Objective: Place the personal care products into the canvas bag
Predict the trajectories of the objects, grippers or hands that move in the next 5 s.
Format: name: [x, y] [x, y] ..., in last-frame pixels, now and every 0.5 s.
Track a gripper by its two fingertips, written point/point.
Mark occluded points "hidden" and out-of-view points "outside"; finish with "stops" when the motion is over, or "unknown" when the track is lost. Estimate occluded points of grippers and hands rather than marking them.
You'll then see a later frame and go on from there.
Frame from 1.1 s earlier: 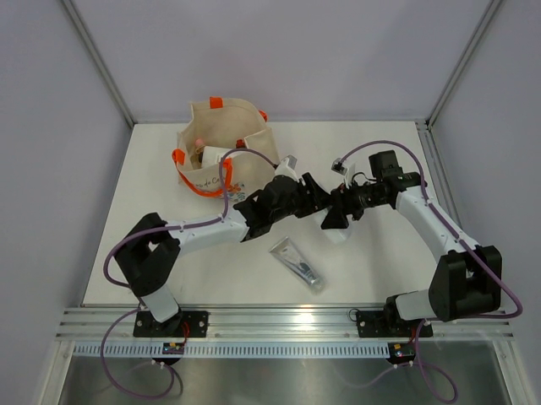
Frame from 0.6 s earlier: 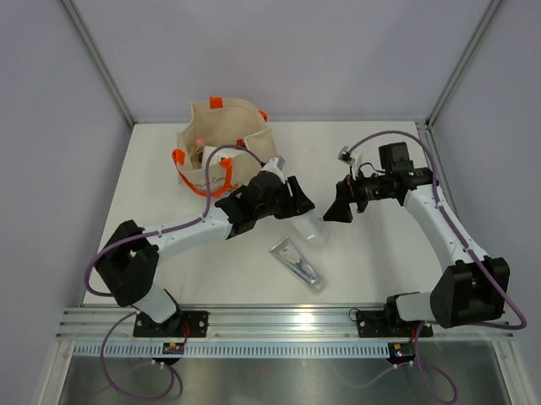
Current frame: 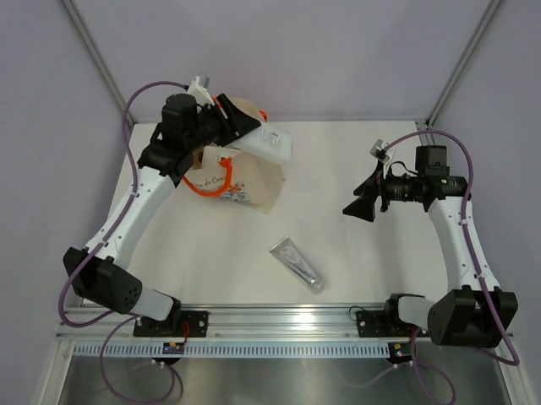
white plastic bottle: [263, 142] [212, 119] [223, 143] [216, 164] stops
silver tube: [297, 264] [297, 264] [297, 264] [297, 264] [297, 264] [297, 264] [296, 253] [294, 234] [291, 239] [289, 241] [274, 238]
robot's left gripper: [247, 127]/[257, 121] [194, 109]/[202, 99] [228, 131]/[237, 124] [214, 131]/[234, 121] [178, 151]/[204, 148] [188, 213]/[208, 209] [199, 225]/[214, 218] [239, 246]/[250, 233] [270, 232]/[284, 218] [286, 220]/[289, 217] [276, 225]/[280, 223]
robot's right gripper: [344, 210]/[353, 192] [344, 211]/[353, 194] [343, 214]/[352, 196] [316, 245]/[323, 221] [300, 271]/[310, 245] [310, 294]/[318, 268] [313, 280]/[316, 272] [302, 251]/[307, 243] [296, 254]/[299, 247] [296, 257]/[299, 249] [305, 257]/[308, 233]

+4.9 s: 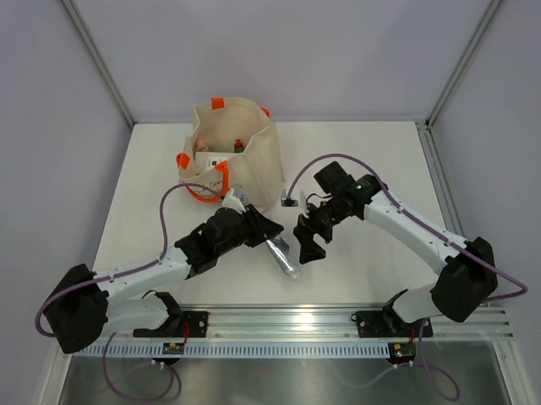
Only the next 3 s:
silver tube: [280, 251] [239, 146] [222, 119] [227, 134] [229, 138] stops
robot's left gripper: [278, 228]/[282, 226] [234, 127]/[237, 124] [209, 98]/[213, 95] [216, 122]/[239, 111] [185, 96]/[215, 91] [180, 191]/[208, 196] unknown
robot's right gripper: [300, 261]/[304, 238] [333, 223]/[342, 202] [333, 226]/[342, 205] [334, 227]/[343, 206] [340, 221]/[354, 200] [361, 192]/[390, 183] unknown

